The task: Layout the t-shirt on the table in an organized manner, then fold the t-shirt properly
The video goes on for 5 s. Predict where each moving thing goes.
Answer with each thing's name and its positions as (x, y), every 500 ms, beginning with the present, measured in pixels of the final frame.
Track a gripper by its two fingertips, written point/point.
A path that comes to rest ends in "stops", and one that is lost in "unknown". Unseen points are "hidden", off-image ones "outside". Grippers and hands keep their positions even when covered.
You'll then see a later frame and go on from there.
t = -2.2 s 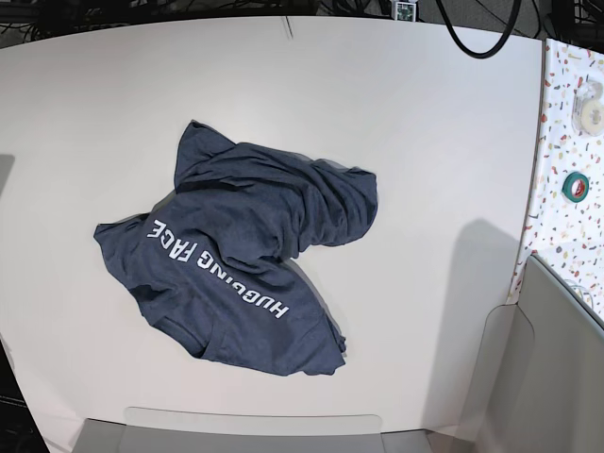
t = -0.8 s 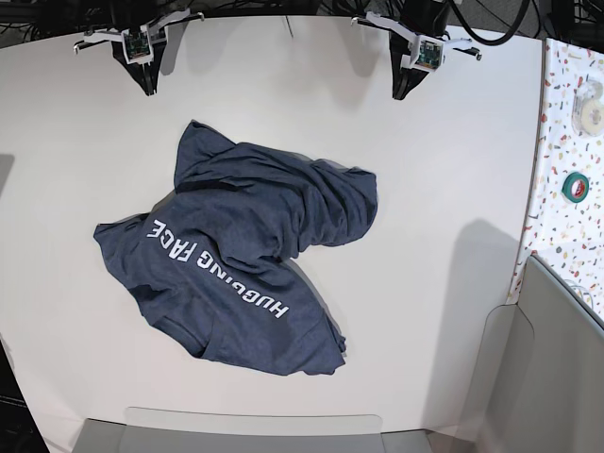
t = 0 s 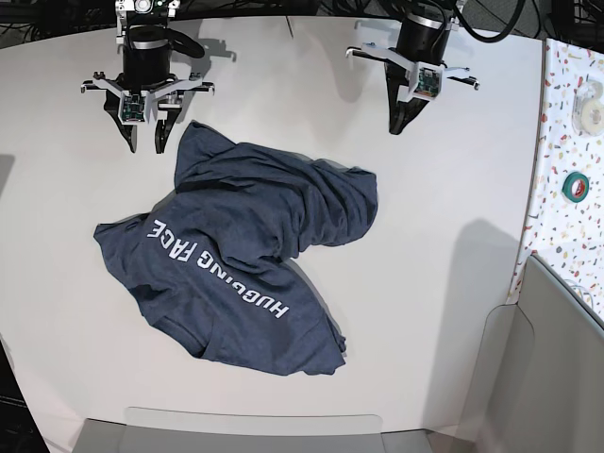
navy blue t-shirt: (242, 253) (242, 253) (242, 253) (242, 253) (241, 248) (239, 240) (237, 232) (235, 226) (257, 227) (265, 235) (269, 242)
robot's left gripper: (397, 117)/(396, 117) (411, 116)/(400, 113) (398, 127)/(386, 125) (395, 128)/(384, 126) (395, 127)/(384, 126) (396, 126)/(385, 124) (397, 120)/(385, 118) (426, 119)/(414, 118) (446, 122)/(435, 121) stops
robot's right gripper: (161, 143)/(139, 141) (115, 234)/(90, 227) (70, 263)/(55, 249) (121, 279)/(107, 267) (117, 263)/(103, 251) (121, 234)/(119, 234) (107, 204)/(105, 204) (109, 166)/(107, 166) (229, 336)/(227, 337) (321, 352)/(318, 353) (344, 306)/(319, 322)

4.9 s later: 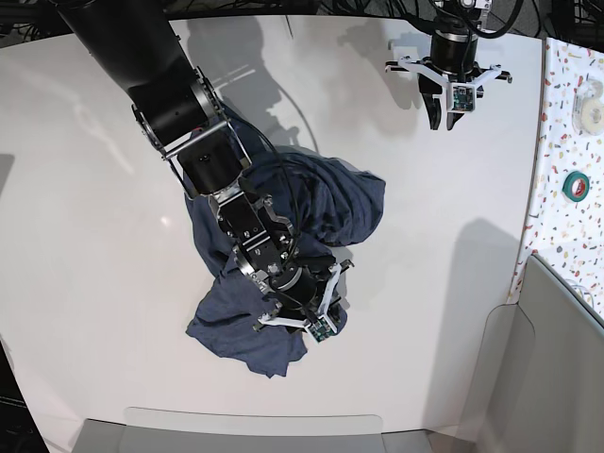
navy blue t-shirt: (268, 242) (271, 242) (274, 242) (276, 242) (276, 242) (275, 242) (273, 243) (270, 243) (258, 229) (244, 211) (235, 199)
robot's left gripper: (447, 122)/(435, 121) (445, 122)/(434, 121) (445, 120)/(434, 120) (444, 118)/(433, 117) (444, 118)/(433, 117) (445, 118)/(434, 117) (447, 118)/(435, 117) (447, 120)/(436, 119) (449, 138)/(438, 138) (397, 181)/(386, 177) (308, 267)/(290, 256)
robot's right gripper: (334, 319)/(325, 324) (324, 381)/(287, 388) (210, 339)/(183, 324) (207, 341)/(183, 323) (208, 337)/(192, 313) (192, 337)/(180, 310) (203, 336)/(193, 315) (193, 306)/(193, 306) (151, 229)/(151, 229) (116, 197)/(115, 197) (111, 192)/(111, 192)

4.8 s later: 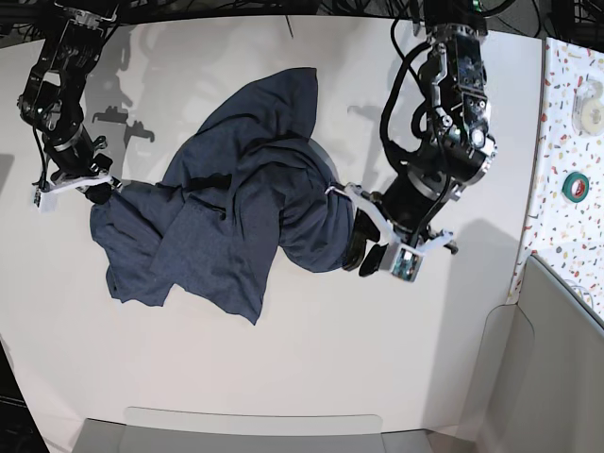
robot's left gripper: (352, 264)/(340, 259) (232, 247)/(215, 232) (197, 222)/(185, 209) (197, 253)/(196, 252) (331, 312)/(330, 312) (390, 306)/(371, 305) (311, 326)/(293, 317) (266, 323)/(249, 315) (268, 319)/(250, 310) (262, 292)/(245, 284) (232, 304)/(212, 292)
robot's right gripper: (112, 193)/(112, 193) (113, 186)/(112, 186) (114, 179)/(114, 178) (114, 178)/(114, 178) (114, 168)/(114, 168) (114, 163)/(114, 163) (115, 158)/(115, 158) (129, 137)/(128, 137) (183, 104)/(183, 104) (238, 111)/(238, 111) (187, 198)/(187, 198)

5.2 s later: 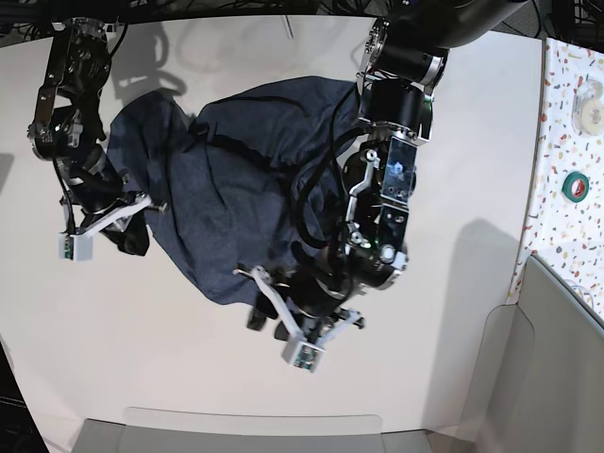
navy blue t-shirt: (242, 193) (242, 194) (243, 194) (244, 204) (251, 224) (257, 231) (287, 228) (318, 224) (335, 222) (340, 221) (345, 221)
robot's left gripper: (262, 326)/(240, 316) (335, 287)/(313, 279) (335, 233)/(313, 225) (274, 153)/(254, 140) (227, 134)/(209, 120) (236, 139)/(215, 129) (280, 127)/(278, 127) (406, 143)/(404, 143) (450, 174)/(428, 176) (355, 134)/(332, 131) (297, 148)/(274, 141)
robot's right gripper: (151, 237)/(147, 237) (164, 266)/(147, 256) (215, 259)/(202, 255) (215, 296)/(214, 296) (265, 333)/(263, 333) (304, 348)/(302, 349) (310, 347)/(308, 348) (281, 352)/(279, 352) (268, 348)/(266, 348) (270, 344)/(268, 345) (271, 334)/(269, 335)

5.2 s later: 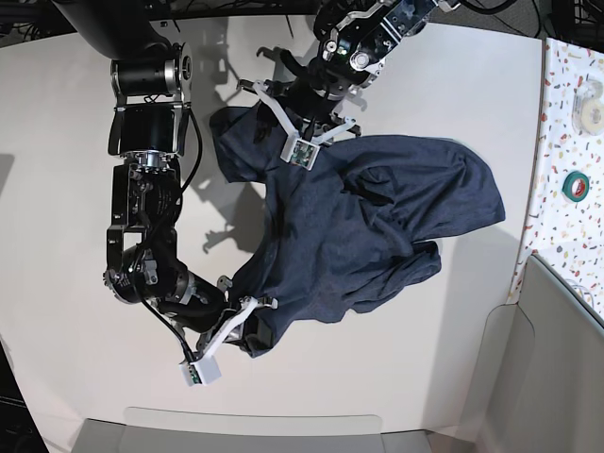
navy blue t-shirt: (347, 221) (347, 221) (348, 221) (349, 222) (363, 224) (363, 218) (360, 212) (360, 214) (358, 216) stops
robot's left gripper: (281, 146)/(259, 138) (294, 167)/(271, 162) (301, 163)/(279, 158) (293, 163)/(290, 163) (312, 196)/(308, 196) (328, 140)/(317, 138) (315, 139)/(292, 136) (265, 150)/(229, 133) (260, 156)/(222, 136) (288, 180)/(253, 160) (285, 186)/(250, 167)
robot's right gripper: (271, 332)/(270, 332) (272, 331)/(270, 332) (274, 332)/(272, 332) (274, 332)/(272, 332) (275, 332)/(273, 332) (275, 333)/(274, 333) (275, 333)/(273, 333) (275, 333)/(274, 333) (264, 343)/(262, 343) (258, 346)/(256, 347) (264, 341)/(262, 341)

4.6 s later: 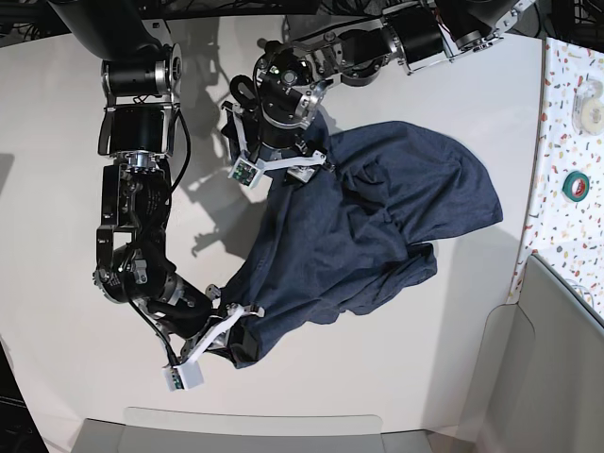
navy blue t-shirt: (356, 218) (356, 218) (357, 217) (358, 218) (360, 220) (362, 222) (363, 225) (364, 228) (364, 228) (360, 215) (357, 208)
robot's left gripper: (285, 180)/(250, 161) (284, 189)/(249, 169) (277, 205)/(241, 185) (293, 215)/(261, 195) (290, 214)/(267, 200) (291, 214)/(284, 211) (278, 221)/(274, 219) (312, 210)/(289, 198) (329, 229)/(298, 217) (315, 152)/(282, 141) (317, 151)/(279, 139)
robot's right gripper: (258, 345)/(256, 346) (264, 340)/(262, 340) (264, 337)/(262, 337) (262, 336)/(260, 336) (262, 336)/(260, 336) (263, 330)/(261, 330) (260, 323)/(258, 323) (263, 323)/(261, 323) (263, 317)/(262, 317) stops

